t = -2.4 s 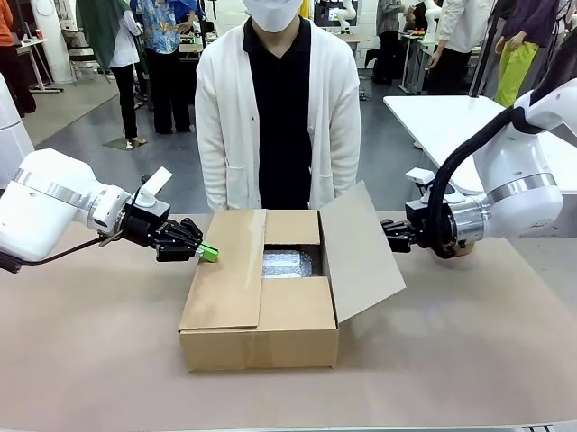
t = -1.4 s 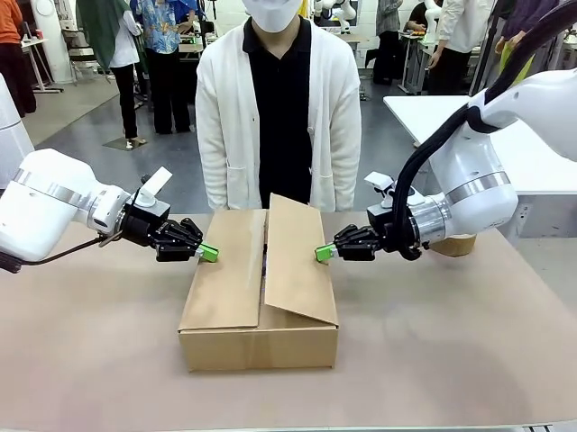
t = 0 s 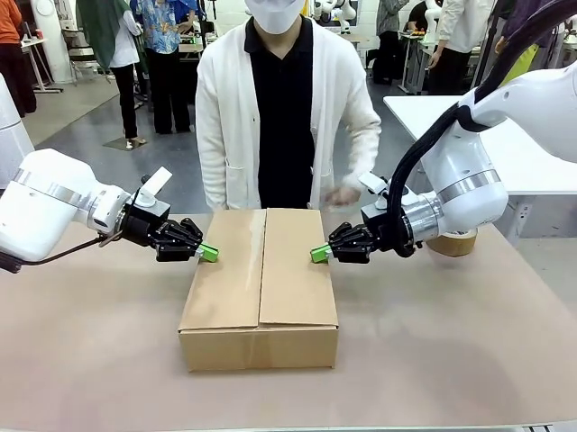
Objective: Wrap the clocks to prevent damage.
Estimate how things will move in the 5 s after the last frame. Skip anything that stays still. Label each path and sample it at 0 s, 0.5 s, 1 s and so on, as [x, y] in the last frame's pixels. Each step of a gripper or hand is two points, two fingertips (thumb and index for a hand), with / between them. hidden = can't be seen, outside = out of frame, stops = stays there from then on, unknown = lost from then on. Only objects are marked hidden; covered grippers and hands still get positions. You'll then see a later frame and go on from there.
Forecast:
roll of brown packing tape: [452, 239] hidden hidden [293, 157] [277, 196] [261, 235] [260, 228] [260, 228] [259, 224] stops
hand on the left: outside outside [270, 191]/[265, 200] [284, 136]/[288, 135] [265, 196]/[266, 204] [246, 257]/[243, 273] [252, 293]/[248, 311] [256, 313]/[256, 332] [259, 318]/[258, 339] [267, 317]/[261, 340] [274, 316]/[263, 341]
hand on the right: [328, 197]/[330, 203] [351, 186]/[354, 194] [374, 175]/[379, 185] [298, 144]/[299, 152] [276, 173]/[285, 186] [253, 202]/[271, 220] [255, 198]/[272, 219] [255, 207]/[277, 225] [253, 205]/[275, 223] [253, 201]/[274, 219] [253, 196]/[273, 216]

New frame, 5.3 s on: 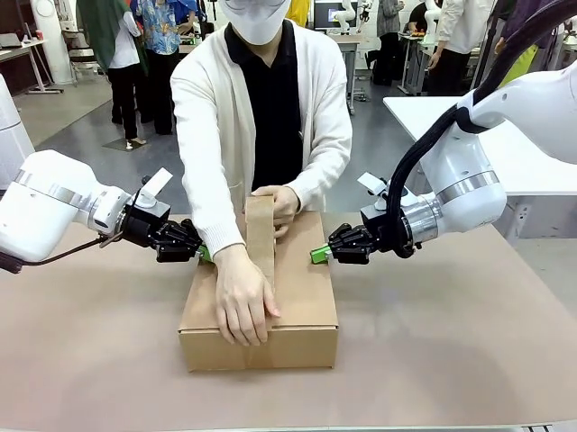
roll of brown packing tape: [261, 220] [262, 210] [264, 195] [265, 190] [265, 201] [263, 211] [263, 213] hidden hidden hidden [463, 236]
hand on the left: [279, 316]/[264, 341] [282, 313]/[264, 341] [284, 311]/[264, 341] [284, 311]/[264, 341] [283, 314]/[265, 341] [286, 309]/[265, 339] [285, 238]/[274, 262] [278, 221]/[273, 236] [272, 222]/[270, 229] outside outside
hand on the right: [252, 193]/[272, 214] [256, 183]/[273, 202] [258, 169]/[274, 185] [261, 170]/[275, 183] [263, 188]/[275, 197] [263, 201]/[275, 208] [262, 200]/[274, 210] [338, 196]/[348, 206] [414, 193]/[422, 203] outside outside

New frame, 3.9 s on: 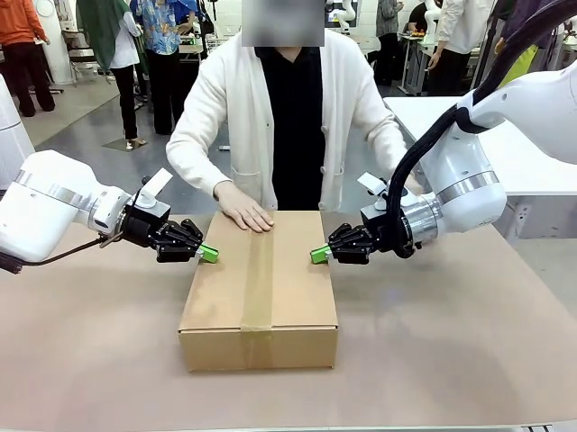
brown cardboard box: [259, 290] [259, 290] [259, 290] [259, 290] [259, 290] [259, 290] [258, 280] [266, 242] [309, 194] [371, 159] [418, 137]
hand on the left: [272, 222]/[270, 229] outside outside outside [228, 205]/[222, 213] [217, 215]/[210, 233] [211, 212]/[201, 240] [225, 179]/[212, 204] [257, 148]/[254, 170] [315, 131]/[329, 149] [352, 122]/[375, 137]
hand on the right: [414, 193]/[422, 203] outside outside outside [313, 205]/[321, 212] [319, 213]/[326, 234] [320, 210]/[328, 244] [313, 179]/[325, 205] [330, 143]/[342, 160] [362, 118]/[372, 128] [386, 105]/[395, 113]
robot's left gripper: [218, 258]/[218, 257] [218, 257]/[218, 257] [218, 257]/[218, 257] [200, 229]/[200, 228] [114, 193]/[115, 193] [69, 198]/[69, 198] [75, 192]/[75, 192] [75, 192]/[75, 192] [75, 192]/[75, 192] [75, 192]/[75, 192] [66, 198]/[83, 181]
robot's right gripper: [312, 257]/[312, 258] [312, 257]/[312, 258] [312, 257]/[312, 258] [317, 248]/[317, 248] [347, 213]/[346, 213] [376, 203]/[376, 203] [378, 197]/[378, 198] [378, 197]/[378, 198] [378, 197]/[378, 198] [378, 197]/[378, 197] [388, 180]/[383, 195]

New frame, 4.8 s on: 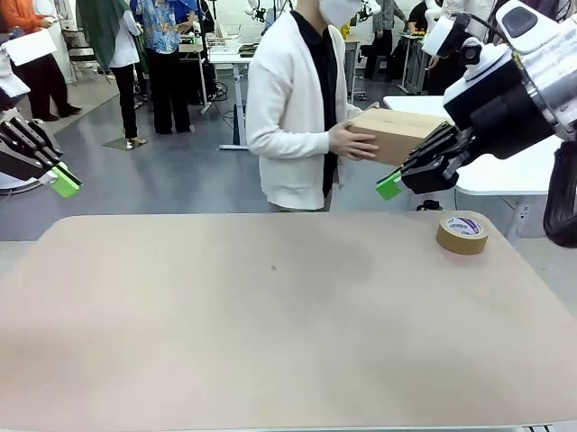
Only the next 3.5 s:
brown cardboard box: [403, 138] [440, 136] [477, 134] [499, 134] [500, 137] stops
hand on the left: [352, 122]/[375, 137] outside outside outside outside outside [482, 142]/[500, 152] [482, 142]/[501, 152]
hand on the right: [376, 104]/[385, 113] [400, 105]/[410, 113] [424, 105]/[435, 113] [440, 107]/[451, 114] [445, 110]/[455, 118] [450, 114]/[458, 122] stops
robot's left gripper: [75, 193]/[77, 191] [69, 196]/[84, 182] [54, 197]/[82, 175] [53, 148]/[93, 130] [18, 154]/[65, 142] [19, 155]/[57, 138] outside/[30, 130] outside/[31, 130]
robot's right gripper: [386, 185]/[381, 196] [394, 172]/[387, 195] [399, 177]/[395, 204] [411, 124]/[424, 154] [449, 123]/[465, 146] [454, 130]/[471, 152] [488, 137]/[504, 156] [482, 138]/[498, 158]

